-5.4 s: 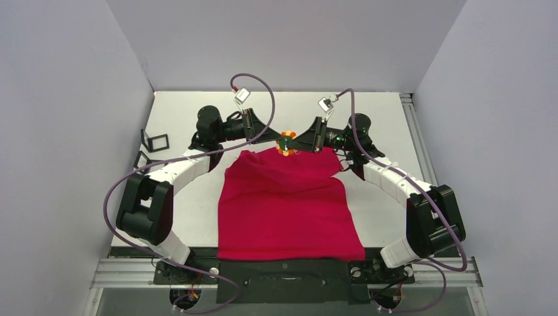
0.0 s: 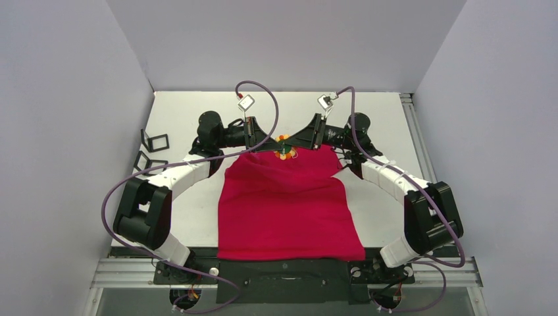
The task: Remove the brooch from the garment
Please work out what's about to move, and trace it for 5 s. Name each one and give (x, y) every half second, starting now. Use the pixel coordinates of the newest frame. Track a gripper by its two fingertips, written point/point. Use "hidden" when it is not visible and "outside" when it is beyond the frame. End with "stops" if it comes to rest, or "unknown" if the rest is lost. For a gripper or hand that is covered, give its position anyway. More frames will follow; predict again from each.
robot's right gripper: (284, 141)/(285, 142) (285, 140)/(285, 140) (286, 141)/(286, 143) (293, 154)/(297, 153) (286, 167)/(292, 162) (283, 155)/(287, 152) (282, 150)/(286, 147) stops

